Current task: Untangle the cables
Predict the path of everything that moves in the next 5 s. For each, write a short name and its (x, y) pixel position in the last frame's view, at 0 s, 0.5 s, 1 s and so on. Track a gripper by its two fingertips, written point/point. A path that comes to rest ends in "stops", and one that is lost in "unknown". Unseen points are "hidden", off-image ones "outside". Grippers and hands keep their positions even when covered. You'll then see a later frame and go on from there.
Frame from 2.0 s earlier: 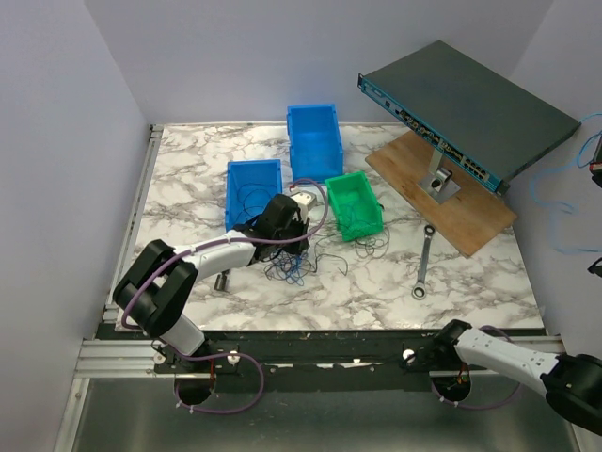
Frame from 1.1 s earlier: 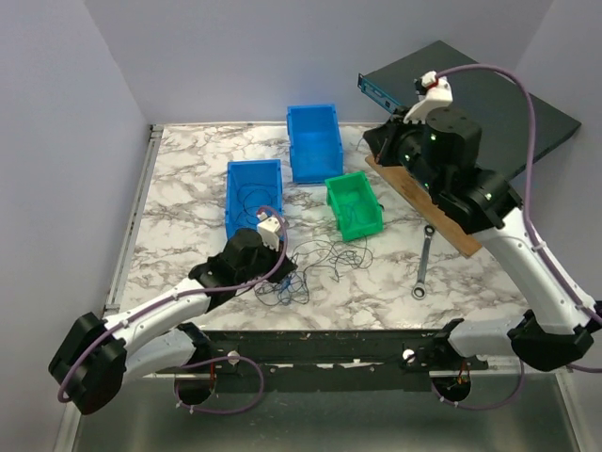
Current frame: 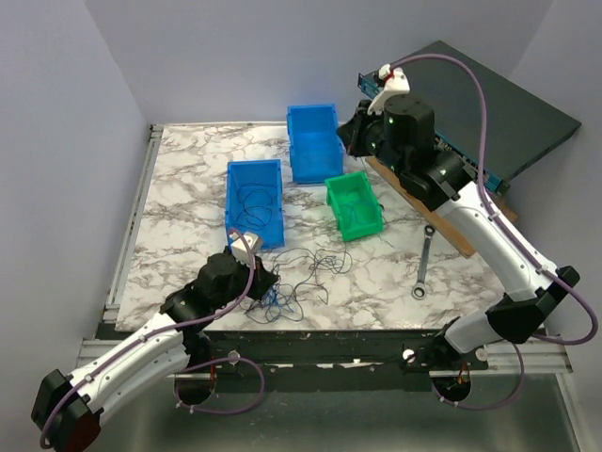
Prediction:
thin blue cable: (356, 195) (354, 197) (356, 205) (353, 207) (353, 214) stops
robot's right gripper: (339, 129)/(340, 129) (362, 151)/(362, 151) (354, 152)/(355, 152) (356, 160)/(357, 160) (356, 179)/(357, 179) (352, 200)/(353, 200) (350, 201)/(357, 201) (351, 197)/(368, 198) (339, 203)/(367, 203) (313, 255)/(331, 245) (299, 273)/(317, 256)

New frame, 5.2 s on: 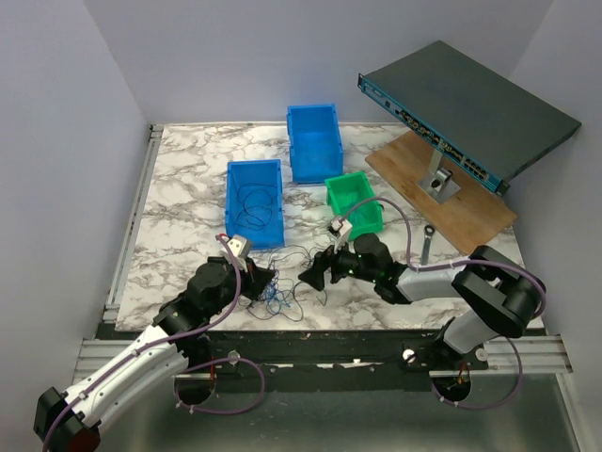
thin black cable: (313, 264) (314, 263) (318, 259) (326, 251) (328, 245) (331, 239) (323, 236) (321, 231) (314, 240) (306, 229) (308, 217)
tangle of blue and dark cables: (276, 299) (276, 299) (276, 299) (273, 297) (268, 296) (274, 292) (286, 285) (285, 284) (285, 283) (285, 281) (285, 278)
robot's left gripper: (273, 272)/(273, 272) (273, 273)/(273, 273) (274, 273)/(274, 273) (261, 269)/(261, 269) (252, 268)/(252, 268) (246, 267)/(266, 267) (274, 237)/(295, 245) (321, 214)/(328, 219) (324, 207)/(324, 207) (311, 193)/(311, 193) (304, 179)/(304, 179)
robot's right gripper: (299, 276)/(315, 260) (308, 263)/(308, 263) (341, 242)/(342, 241) (409, 220)/(409, 220) (452, 218)/(452, 218) (441, 161)/(442, 162) (356, 151)/(356, 151) (350, 142)/(350, 142) (349, 181)/(350, 181) (324, 228)/(338, 217) (323, 274)/(340, 259)

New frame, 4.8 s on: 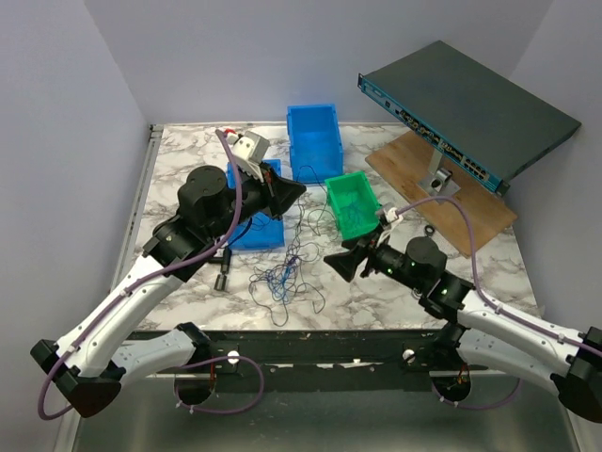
thin black cable: (309, 221) (307, 211) (293, 198) (281, 196) (235, 179) (249, 180) (247, 168) (260, 158) (269, 196) (264, 191) (272, 188)
tangle of blue and dark cables: (285, 280) (286, 275) (305, 263) (363, 254) (367, 260) (315, 268) (318, 273) stops
robot's left gripper: (305, 187)/(305, 187) (304, 174)/(304, 174) (248, 133)/(248, 133) (202, 147)/(202, 147) (145, 150)/(145, 150) (193, 131)/(193, 131) (203, 127)/(203, 127) (213, 122)/(213, 122) (242, 179)/(242, 179) (211, 159)/(211, 159) (223, 163)/(223, 163)
robot's right gripper: (325, 257)/(341, 243) (300, 274)/(316, 256) (313, 264)/(314, 264) (384, 243)/(384, 243) (394, 251)/(405, 259) (333, 252)/(359, 243) (260, 240)/(277, 223) (269, 238)/(269, 237) (273, 244)/(274, 244) (274, 240)/(274, 240) (276, 237)/(277, 237)

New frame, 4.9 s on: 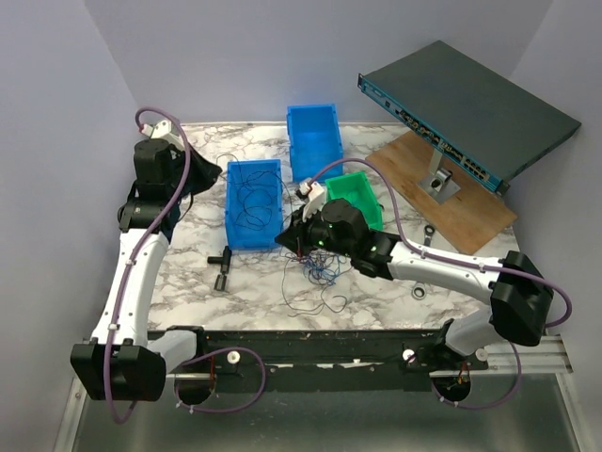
thin black cable: (267, 190) (293, 179) (299, 185) (298, 185) (280, 168) (245, 196) (254, 205) (258, 217) (260, 220) (262, 211) (262, 212)
tangle of blue and dark cables: (320, 275) (320, 273) (320, 273) (320, 272) (322, 269) (317, 272) (317, 272) (318, 268) (317, 267) (308, 261) (308, 262)
robot's left gripper: (220, 167)/(220, 167) (271, 138)/(271, 138) (285, 159)/(285, 159) (283, 154)/(283, 154) (235, 136)/(235, 136) (206, 168)/(206, 168) (227, 184)/(230, 182) (221, 200)/(244, 189) (221, 215)/(243, 206) (223, 213)/(243, 204) (248, 219)/(264, 213)
robot's right gripper: (276, 239)/(276, 238) (281, 235)/(281, 234) (290, 232)/(290, 232) (298, 230)/(299, 230) (283, 221)/(284, 221) (264, 242)/(264, 241) (263, 245)/(263, 245) (252, 226)/(252, 226) (262, 209)/(262, 209) (262, 181)/(262, 181) (264, 194)/(265, 194)

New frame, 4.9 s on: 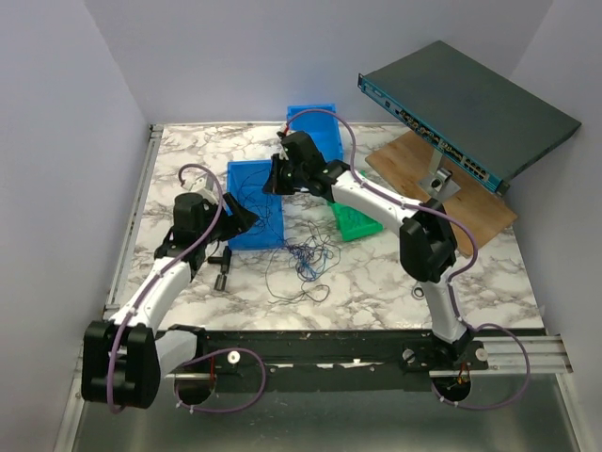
thin black cable: (262, 212) (262, 215) (262, 215) (262, 215) (260, 216) (256, 205) (260, 199) (262, 201) (262, 221) (259, 224) (259, 214)
tangle of blue and dark cables: (308, 262) (308, 262) (308, 262) (307, 262) (305, 266) (317, 276) (341, 281) (351, 278) (335, 277) (328, 278) (317, 262)
robot's left gripper: (241, 222)/(257, 215) (260, 209)/(270, 206) (270, 203)/(270, 203) (267, 204)/(267, 204) (270, 205)/(270, 205) (253, 188)/(253, 188) (239, 181)/(239, 181) (242, 181)/(242, 181) (249, 207)/(249, 207) (244, 201)/(259, 200) (246, 224)/(266, 221)
robot's right gripper: (264, 192)/(264, 192) (263, 189)/(263, 189) (261, 189)/(261, 189) (283, 211)/(298, 208) (274, 252)/(291, 239) (304, 258)/(315, 253) (343, 268)/(348, 267) (353, 259)/(355, 259) (334, 262)/(336, 261) (327, 264)/(329, 263) (315, 245)/(317, 244)

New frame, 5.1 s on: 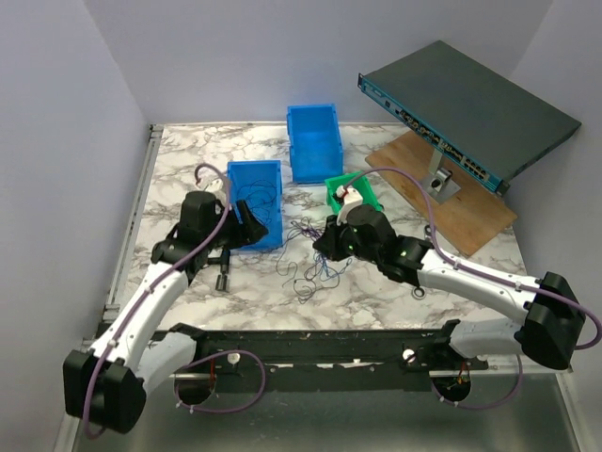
tangle of blue and dark cables: (314, 258) (314, 256) (320, 262) (347, 282) (359, 278) (358, 279) (354, 281) (344, 286) (333, 291) (326, 291) (325, 292)
robot's left gripper: (251, 233)/(268, 230) (258, 253)/(267, 236) (266, 239)/(266, 239) (232, 201)/(232, 201) (242, 203)/(242, 203) (246, 209)/(246, 209) (242, 208)/(246, 207) (232, 215)/(265, 211) (254, 245)/(281, 251) (281, 251)/(302, 265) (293, 261)/(310, 276)
robot's right gripper: (315, 244)/(317, 243) (313, 241)/(316, 241) (314, 244)/(316, 243) (359, 274)/(362, 274) (371, 257)/(373, 257) (368, 258)/(371, 258) (362, 261)/(365, 261) (339, 270)/(341, 269) (321, 279)/(327, 276) (329, 278)/(351, 270) (337, 272)/(355, 265)

